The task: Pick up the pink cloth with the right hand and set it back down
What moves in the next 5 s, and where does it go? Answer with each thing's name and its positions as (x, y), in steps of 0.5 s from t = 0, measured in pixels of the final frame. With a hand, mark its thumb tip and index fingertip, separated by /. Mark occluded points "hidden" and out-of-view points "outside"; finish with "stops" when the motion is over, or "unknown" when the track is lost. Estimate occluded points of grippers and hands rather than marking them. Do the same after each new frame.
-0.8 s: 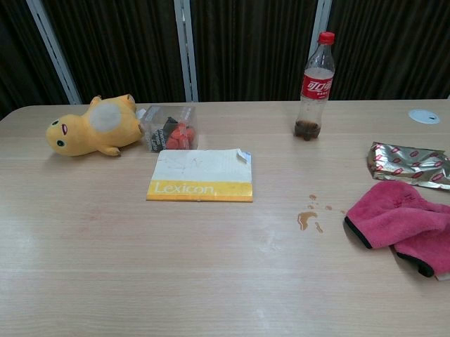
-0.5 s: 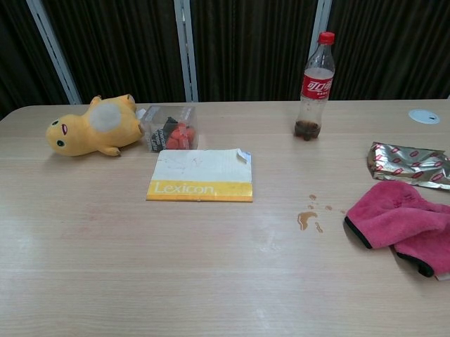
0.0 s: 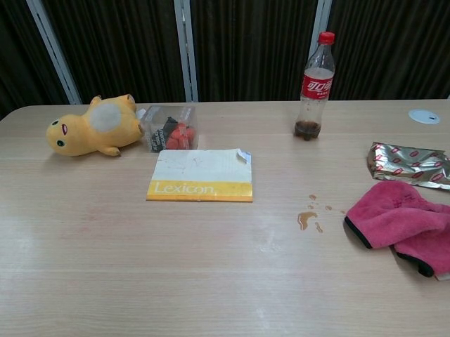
pink cloth with black trim: (408, 227) (408, 227) (408, 227) (408, 227) (408, 227) (405, 229) (392, 235) (342, 230) (303, 230) (315, 223) (349, 212)
right robot hand: outside outside outside outside (446, 242)/(418, 191) (430, 238)/(412, 203) (394, 227)/(387, 201) (334, 222)/(328, 197) (292, 225)/(286, 199) (310, 217)/(304, 192) (352, 203)/(345, 179)

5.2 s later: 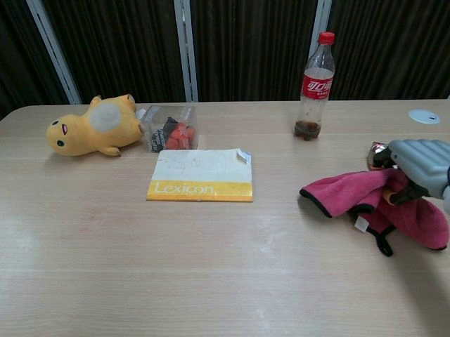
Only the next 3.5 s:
pink cloth with black trim: (378, 206) (409, 201) (361, 217) (295, 223) (332, 182) (396, 162) (412, 195) (401, 220)
right robot hand: (385, 192)/(378, 168) (421, 187)/(414, 164) (355, 209)/(350, 185) (285, 217)/(281, 192) (333, 170)/(327, 145) (411, 147)/(407, 122) (449, 150)/(437, 115) outside

